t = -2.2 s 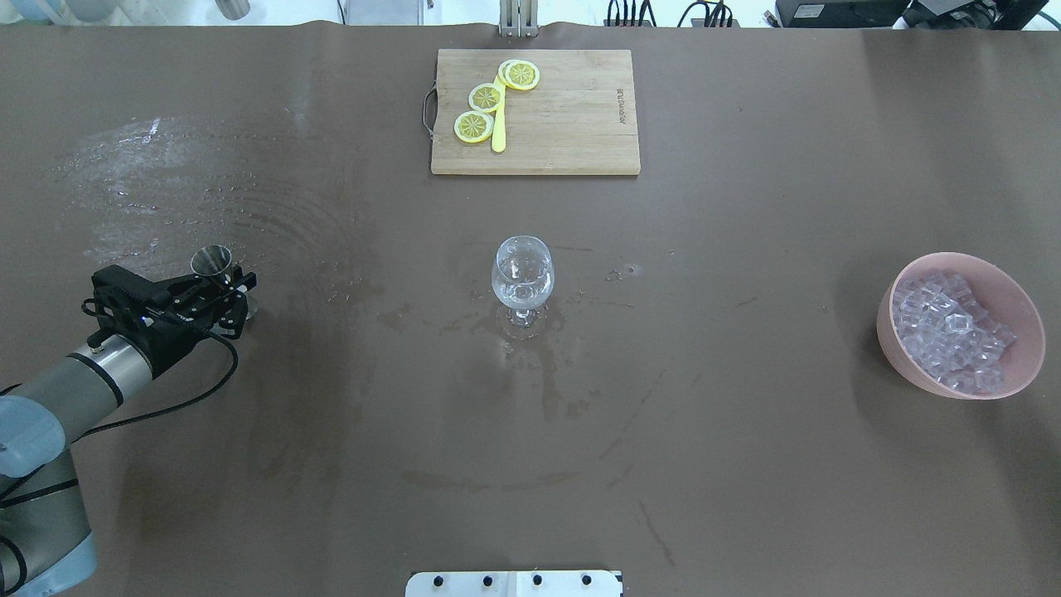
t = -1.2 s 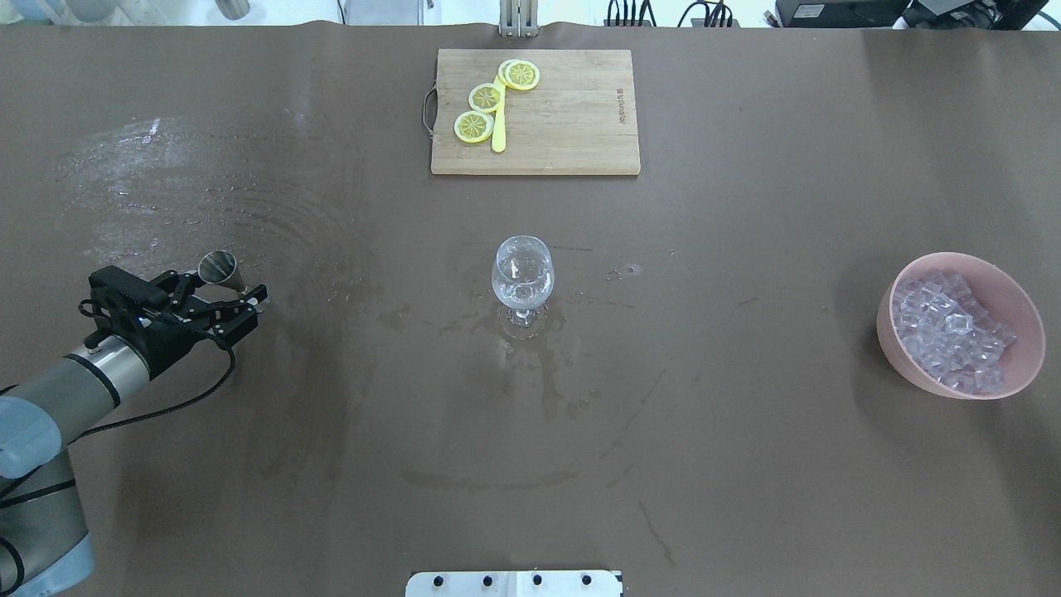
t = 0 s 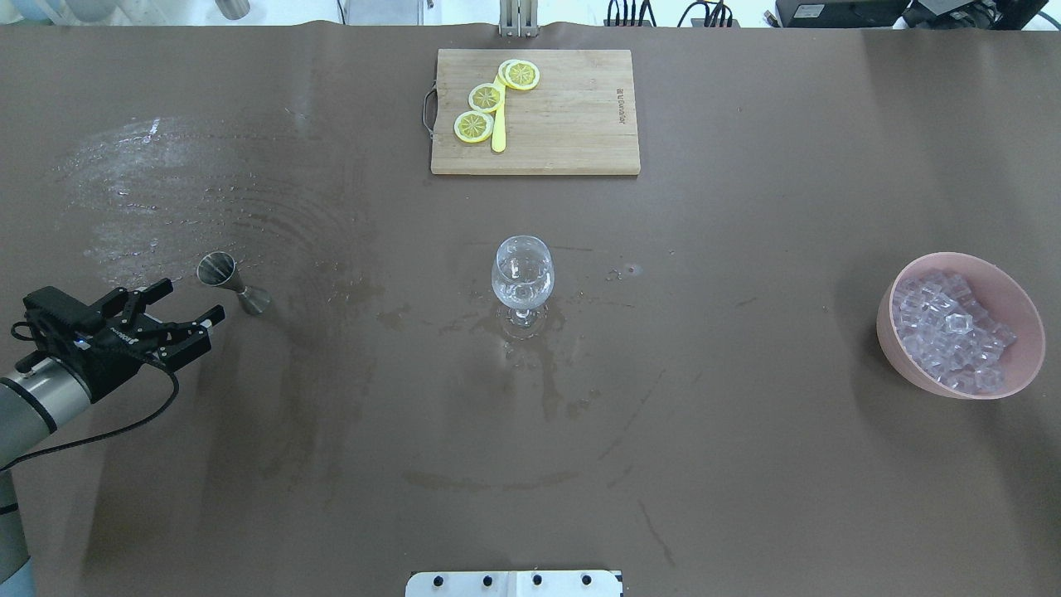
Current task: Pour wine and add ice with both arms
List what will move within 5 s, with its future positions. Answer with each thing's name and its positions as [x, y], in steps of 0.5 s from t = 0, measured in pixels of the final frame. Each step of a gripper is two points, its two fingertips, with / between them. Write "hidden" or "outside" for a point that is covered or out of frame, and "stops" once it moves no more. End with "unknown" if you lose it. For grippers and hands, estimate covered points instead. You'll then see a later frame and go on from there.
robot's left gripper: [175, 289]/[223, 315] [176, 307]/[220, 335] [144, 283]/[186, 317] [49, 231]/[92, 264] outside/[38, 235] outside outside outside outside outside outside

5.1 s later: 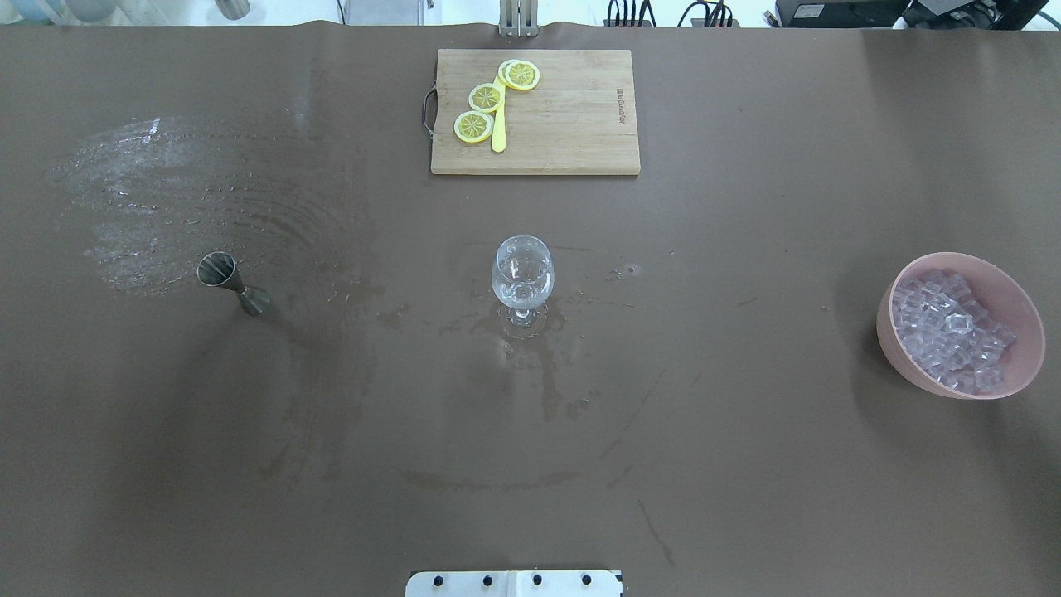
clear ice cube: [948, 322] [948, 322] [948, 322] [948, 322] [948, 322] [948, 322] [948, 322] [948, 322] [902, 274] [831, 236] [706, 238]
robot's right gripper: outside outside [995, 272]/outside [959, 308]/[1026, 313] [948, 318]/[998, 320] [945, 319]/[989, 321] [947, 324]/[982, 326] [952, 326]/[971, 327] [922, 279]/[940, 279] [821, 230]/[838, 230] [685, 230]/[705, 233]

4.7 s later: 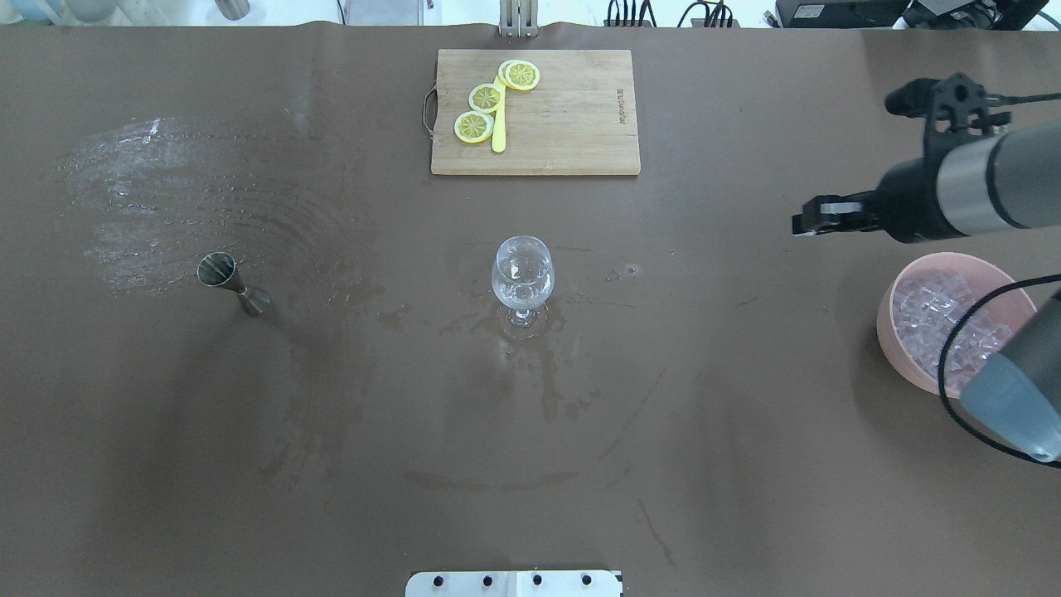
clear ice cube: [802, 229] [660, 242] [607, 248] [554, 246] hidden hidden hidden hidden [524, 280] stops
robot's right gripper: [773, 224]/[791, 225] [652, 235]/[672, 238] [594, 245]/[616, 248] [539, 235]/[561, 238] [523, 255]/[545, 258] [512, 258]/[535, 261] [514, 253]/[536, 256] [503, 246]/[539, 251] [484, 242]/[552, 251] [482, 241]/[561, 250] [556, 209]/[632, 219]

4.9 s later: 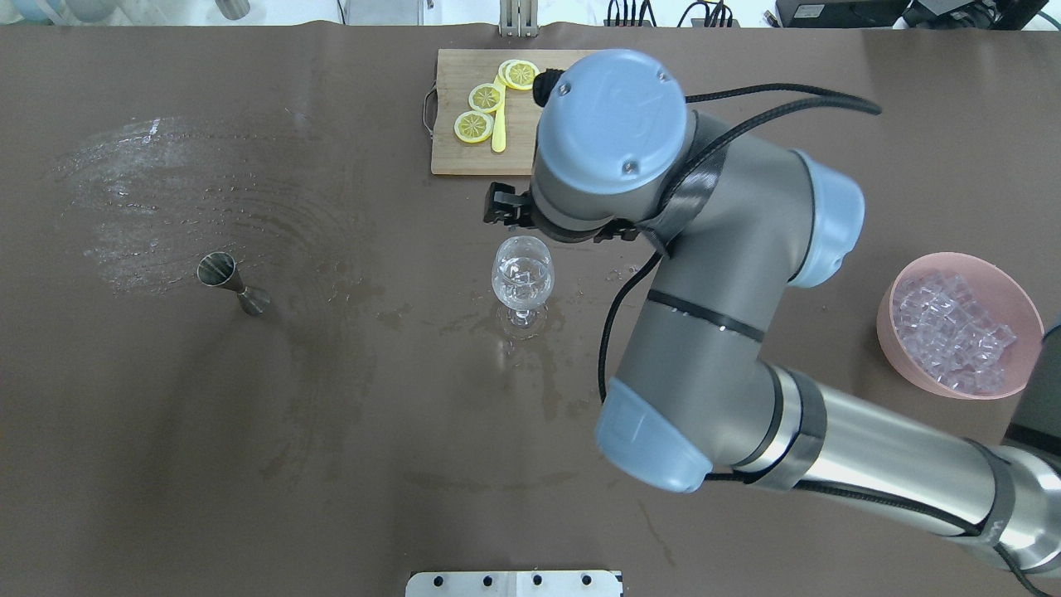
robot's right gripper: [541, 215]/[618, 225] [674, 171]/[749, 174] [854, 162]/[927, 151] [1029, 223]/outside outside outside outside outside outside outside outside

